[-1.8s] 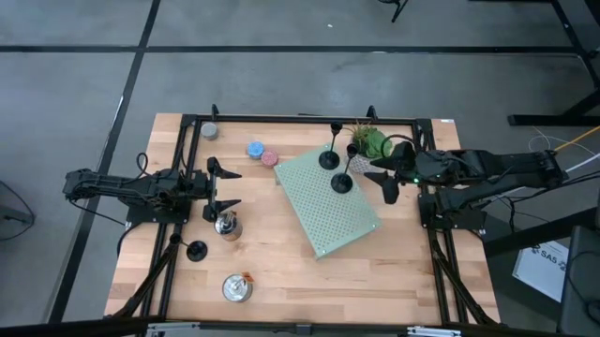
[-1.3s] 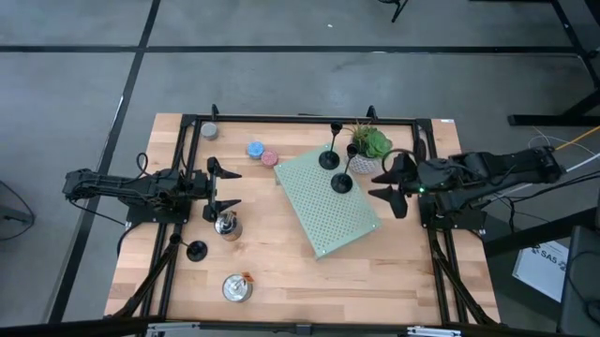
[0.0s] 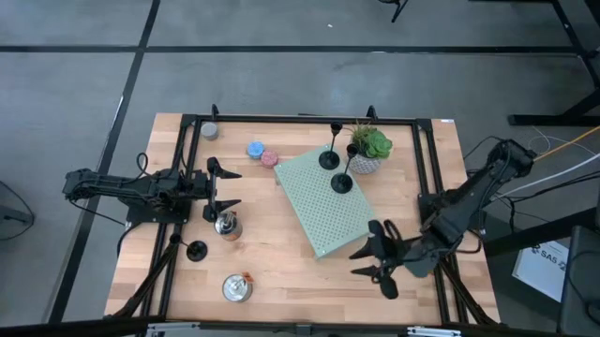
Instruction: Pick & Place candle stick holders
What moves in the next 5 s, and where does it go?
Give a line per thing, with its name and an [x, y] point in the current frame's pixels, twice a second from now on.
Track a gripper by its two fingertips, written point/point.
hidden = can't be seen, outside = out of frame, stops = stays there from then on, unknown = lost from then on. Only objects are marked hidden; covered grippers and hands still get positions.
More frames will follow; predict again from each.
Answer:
robot's right gripper: [352, 269]/[351, 256] [328, 262]/[327, 248] [318, 276]/[315, 262] [318, 274]/[314, 260] [314, 265]/[312, 252] [316, 272]/[313, 259] [346, 260]/[342, 247] [378, 240]/[374, 228] [382, 227]/[379, 215] [381, 220]/[378, 208] [377, 218]/[375, 207]

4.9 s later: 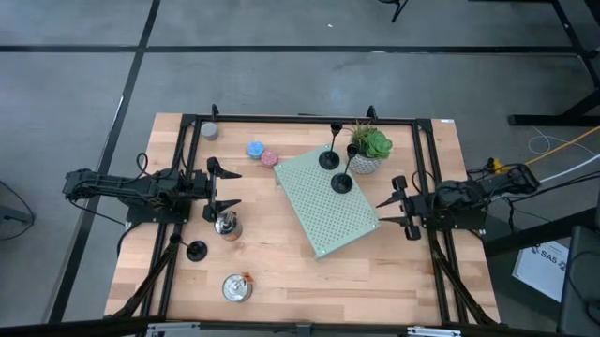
robot's left gripper: [242, 177]/[242, 201] [242, 177]/[242, 201] [242, 177]/[242, 201] [242, 177]/[242, 201] [242, 178]/[241, 200] [242, 180]/[237, 199] [237, 178]/[230, 201] [236, 181]/[229, 205] [219, 198]/[212, 219] [179, 226]/[179, 242] [164, 226]/[167, 240]

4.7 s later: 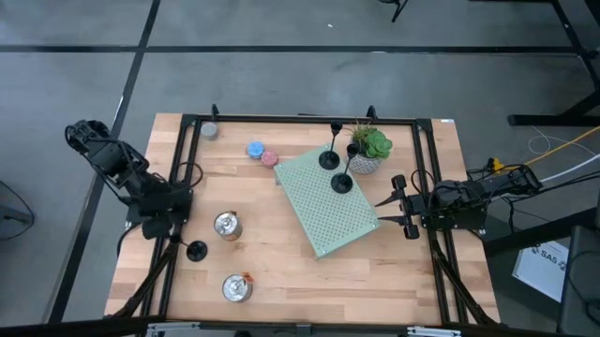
black candlestick holder: [189, 247] [189, 247] [189, 247] [189, 247] [189, 246] [195, 243] [199, 241] [200, 240] [206, 243] [218, 242] [232, 237]
robot's left gripper: [166, 223]/[169, 237] [166, 232]/[168, 247] [179, 232]/[179, 249] [183, 234]/[181, 250] [186, 236]/[185, 244] [192, 232]/[192, 240] [192, 231]/[191, 239] [192, 226]/[191, 234] [195, 229]/[194, 237] [206, 227]/[204, 236] [219, 222]/[216, 231]

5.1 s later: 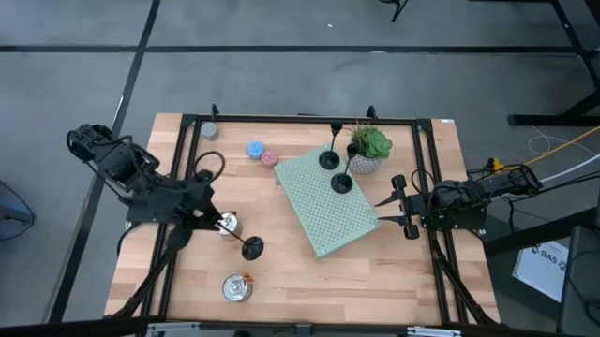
black candlestick holder: [235, 236] [250, 233] [257, 232] [264, 221] [270, 196] [281, 180] [291, 173] [295, 173] stops
robot's left gripper: [223, 220]/[221, 229] [241, 218]/[239, 226] [248, 215]/[245, 224] [258, 205]/[255, 214] [267, 181]/[265, 190] [283, 161]/[282, 170] [296, 162]/[295, 171] [299, 155]/[298, 165] [304, 153]/[303, 162] [309, 155]/[309, 164] [314, 151]/[313, 166]

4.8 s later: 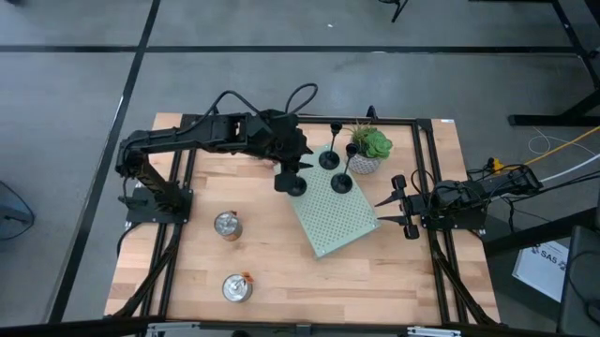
robot's left gripper: [312, 153]/[312, 165] [310, 141]/[309, 160] [271, 147]/[271, 164] [258, 157]/[259, 171] [260, 162]/[261, 176] [261, 162]/[262, 175] [261, 160]/[262, 174] [261, 160]/[262, 174] [261, 160]/[262, 174] [261, 160]/[262, 174] [258, 167]/[258, 181]

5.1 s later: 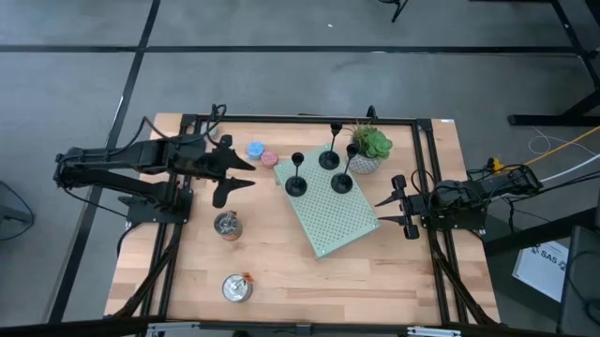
robot's left gripper: [255, 170]/[255, 183] [252, 186]/[250, 198] [247, 199]/[244, 211] [251, 203]/[248, 216] [262, 204]/[260, 217] [265, 207]/[262, 219] [266, 205]/[264, 216] [264, 204]/[263, 215] [260, 212]/[258, 222] [239, 222]/[237, 231] [228, 231]/[225, 244]

